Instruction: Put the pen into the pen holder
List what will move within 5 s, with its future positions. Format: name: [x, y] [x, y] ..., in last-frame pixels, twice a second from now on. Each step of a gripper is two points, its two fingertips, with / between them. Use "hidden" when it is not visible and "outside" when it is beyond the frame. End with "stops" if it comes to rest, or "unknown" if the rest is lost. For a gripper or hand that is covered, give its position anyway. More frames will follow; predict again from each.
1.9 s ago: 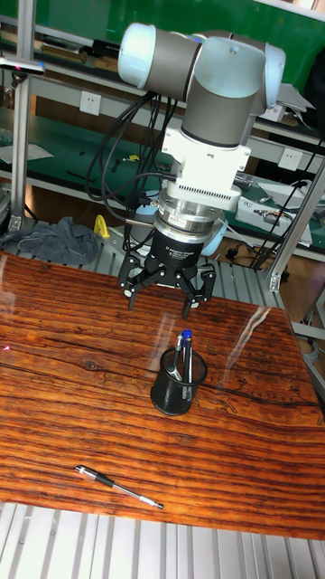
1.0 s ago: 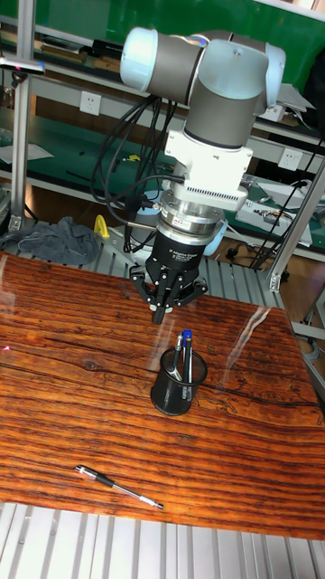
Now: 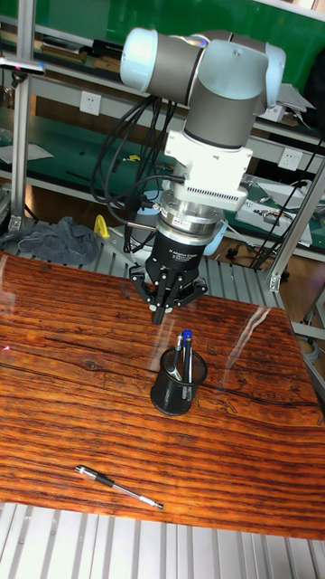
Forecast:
black two-finger gripper: [154, 323]/[158, 324] [154, 322]/[158, 324] [152, 322]/[157, 323] [145, 322]/[149, 323] [137, 322]/[141, 323] [135, 323]/[139, 324] [133, 325]/[137, 325] [131, 326]/[135, 326] [127, 324]/[131, 325] [121, 321]/[125, 322] [126, 313]/[130, 314]

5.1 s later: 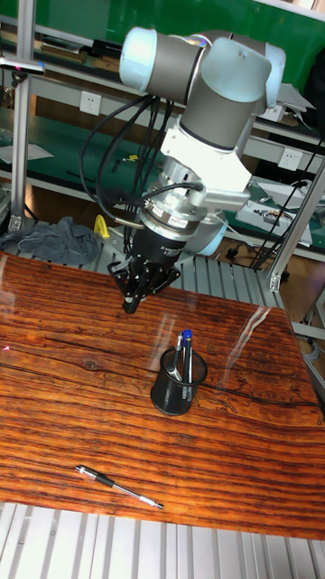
black two-finger gripper: [126, 312]/[131, 312] [116, 330]/[120, 330] [108, 351]/[111, 349] [105, 378]/[108, 376] [104, 402]/[106, 400] [103, 413]/[105, 411] [102, 416]/[105, 414] [100, 422]/[102, 420] [95, 440]/[97, 438] [97, 461]/[99, 459] [97, 469]/[99, 466]

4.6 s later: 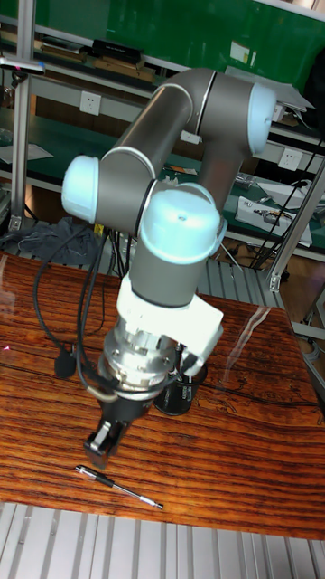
clear pen with black grip: [119, 487] [119, 487] [119, 487] [119, 487] [119, 487] [119, 487] [119, 487] [120, 484] [120, 469] [119, 454] [118, 441]
black two-finger gripper: [98, 467]/[101, 464] [97, 469]/[99, 466] [95, 472]/[98, 468] [94, 475]/[99, 467] [94, 478]/[101, 463] [93, 482]/[104, 460] [95, 479]/[101, 467] [96, 474]/[98, 470] [95, 459]/[97, 455] [94, 444]/[96, 440] [91, 432]/[93, 427]

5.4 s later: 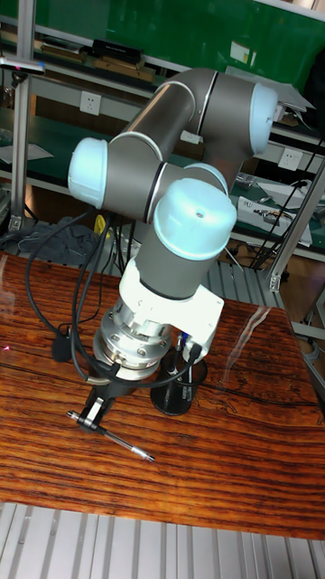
clear pen with black grip: [111, 436] [114, 420] [118, 396] [126, 364] [134, 348] [142, 333] [147, 324] [146, 328] [150, 340] [153, 347] [156, 350]
black two-finger gripper: [84, 428]/[86, 424] [89, 413]/[91, 409] [95, 390]/[97, 386] [102, 359]/[104, 354] [111, 342]/[113, 338] [120, 326]/[122, 322] [125, 317]/[127, 313] [124, 319]/[126, 316] [130, 331]/[131, 327] [133, 339]/[135, 335] [136, 342]/[137, 338]

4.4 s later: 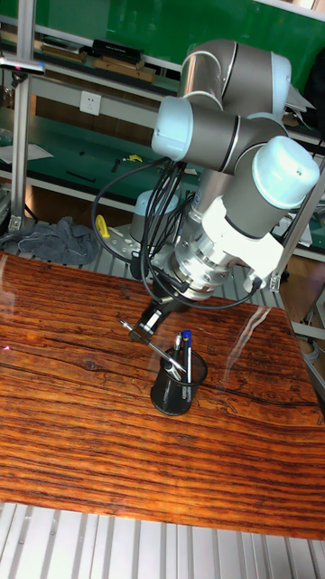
clear pen with black grip: [153, 346] [155, 349] [158, 352] [158, 353] [153, 349] [151, 349] [152, 352] [159, 347] [166, 341] [169, 344] [170, 349]
black mesh pen holder: [178, 383] [175, 382] [173, 381] [171, 380] [171, 380] [173, 382] [176, 385] stops
black two-finger gripper: [133, 338]/[135, 334] [135, 341]/[137, 338] [137, 345]/[139, 341] [138, 347]/[139, 343] [133, 343]/[134, 339] [131, 343]/[132, 339] [133, 345]/[134, 340] [142, 339]/[143, 334] [151, 332]/[152, 328] [155, 333]/[157, 328] [157, 337]/[158, 333]

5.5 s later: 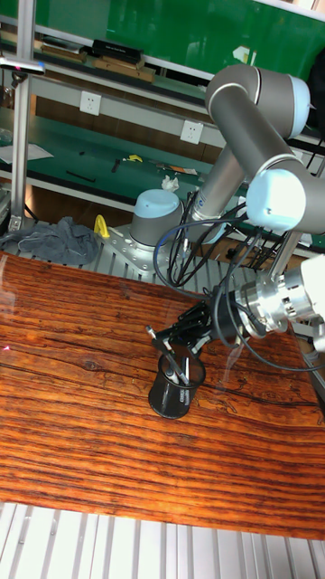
black two-finger gripper: [154, 345]/[156, 341] [155, 351]/[160, 337] [158, 352]/[162, 337] [161, 350]/[163, 340] [165, 348]/[164, 342] [154, 347]/[153, 342] [144, 347]/[142, 342] [139, 348]/[136, 343] [139, 350]/[137, 345] [144, 354]/[143, 349] [150, 357]/[150, 353]

